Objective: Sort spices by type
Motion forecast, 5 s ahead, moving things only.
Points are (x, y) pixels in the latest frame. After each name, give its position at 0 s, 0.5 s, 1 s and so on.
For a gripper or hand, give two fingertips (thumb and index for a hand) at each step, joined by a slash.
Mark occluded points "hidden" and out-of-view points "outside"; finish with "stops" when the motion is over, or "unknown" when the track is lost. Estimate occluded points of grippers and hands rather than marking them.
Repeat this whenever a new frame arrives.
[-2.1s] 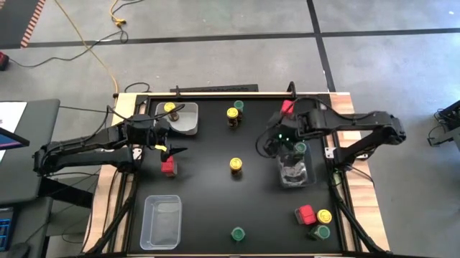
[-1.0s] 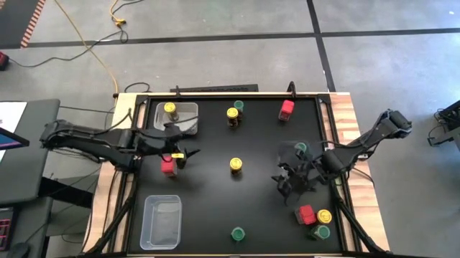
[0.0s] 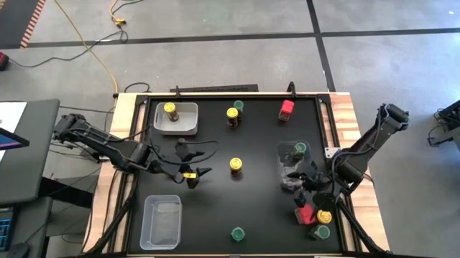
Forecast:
yellow-lid spice jar: (236, 167) (236, 167) (236, 167) (236, 167) (236, 167) (235, 167) (231, 162) (227, 156) (207, 131) (187, 108) (183, 112)
robot's left gripper: (205, 154)/(211, 169) (205, 154)/(212, 168) (209, 145)/(218, 157) (233, 147)/(241, 161) (235, 154)/(245, 166) (232, 158)/(241, 171) (233, 159)/(240, 170) (226, 156)/(231, 165) (205, 118)/(207, 129) (189, 100)/(192, 109) (186, 106)/(189, 113)
robot's right gripper: (282, 188)/(287, 176) (278, 181)/(285, 171) (277, 176)/(284, 166) (277, 176)/(284, 166) (278, 178)/(285, 167) (278, 178)/(285, 167) (278, 178)/(285, 167) (277, 177)/(285, 166) (272, 167)/(281, 158) (268, 151)/(279, 146) (268, 145)/(279, 140)

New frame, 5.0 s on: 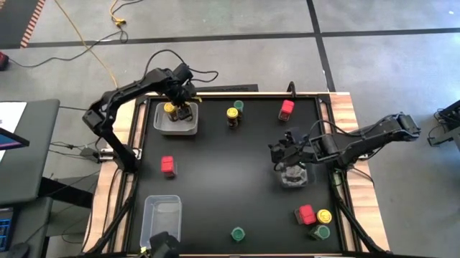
robot's left gripper: (186, 106)/(189, 113) (187, 104)/(189, 112) (186, 103)/(189, 111) (185, 103)/(189, 111) (185, 103)/(189, 111) (185, 103)/(189, 111) (185, 102)/(188, 111) (182, 97)/(187, 107) (182, 97)/(188, 106) (182, 117)/(189, 127) (170, 142)/(181, 149)
robot's right gripper: (268, 145)/(279, 140) (267, 144)/(278, 140) (267, 144)/(278, 140) (267, 144)/(278, 140) (267, 144)/(278, 140) (267, 144)/(278, 139) (267, 144)/(278, 139) (267, 144)/(278, 139) (267, 148)/(277, 143) (270, 159)/(279, 152) (271, 167)/(280, 158)

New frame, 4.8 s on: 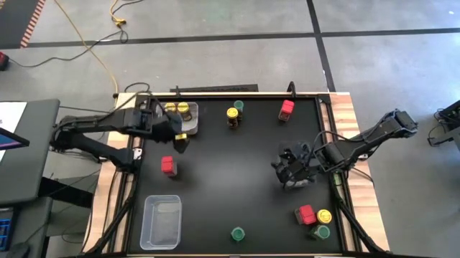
red-lid spice container: (169, 167) (169, 167) (169, 167) (169, 167) (169, 167) (169, 167) (170, 168) (170, 165) (171, 163) (171, 165) (168, 189)
robot's left gripper: (175, 133)/(185, 141) (165, 149)/(177, 154) (159, 159)/(172, 160) (160, 159)/(173, 160) (161, 161)/(174, 162) (161, 163)/(174, 165) (163, 167)/(176, 168) (161, 165)/(172, 165) (163, 165)/(173, 167) (169, 157)/(177, 160) (168, 185)/(174, 195)

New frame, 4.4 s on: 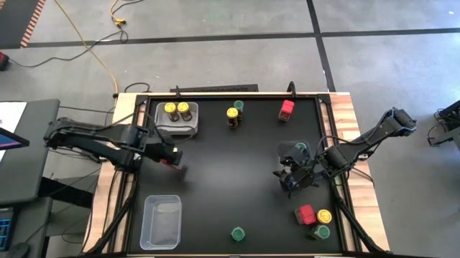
red-lid spice container: (171, 161) (168, 185) (166, 209) (163, 233) (161, 233) stops
robot's left gripper: (168, 157)/(177, 160) (170, 176)/(176, 184) (158, 214)/(161, 226) (158, 228)/(160, 240) (159, 232)/(158, 245) (159, 230)/(157, 243) (159, 229)/(158, 242) (160, 229)/(159, 242) (158, 230)/(157, 243) (158, 228)/(157, 245) (155, 225)/(154, 242)

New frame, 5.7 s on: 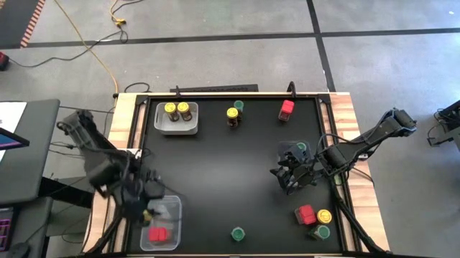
robot's left gripper: (161, 199)/(159, 216) (198, 158)/(196, 175) (201, 142)/(201, 157) (183, 146)/(181, 160) (180, 148)/(178, 162) (178, 154)/(177, 166) stops
robot's right gripper: (270, 171)/(278, 163) (270, 171)/(277, 162) (270, 167)/(276, 154) (269, 164)/(276, 152) (265, 159)/(273, 149) (263, 148)/(271, 139) (263, 116)/(272, 107) (251, 102)/(257, 89) (245, 110)/(245, 98) (240, 111)/(240, 98) (237, 111)/(238, 99)

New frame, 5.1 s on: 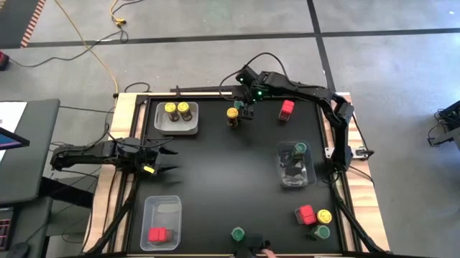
green-lid spice jar: (239, 110) (239, 110) (239, 110) (239, 110) (239, 110) (239, 110) (246, 108) (271, 109) (293, 139) (290, 154) (289, 153)
human hand: (259, 257)/(262, 250) (262, 257)/(267, 244) (259, 257)/(264, 237) (260, 257)/(265, 238) (259, 257)/(265, 239) (258, 257)/(262, 243) (258, 257)/(262, 247) outside outside outside outside
robot's right gripper: (237, 111)/(238, 99) (237, 112)/(239, 96) (236, 112)/(237, 97) (238, 111)/(239, 96) (235, 114)/(237, 99) (236, 115)/(238, 105) (240, 113)/(241, 105) (262, 112)/(263, 103) (291, 143)/(291, 133) (290, 159)/(288, 149) (287, 158)/(286, 148)

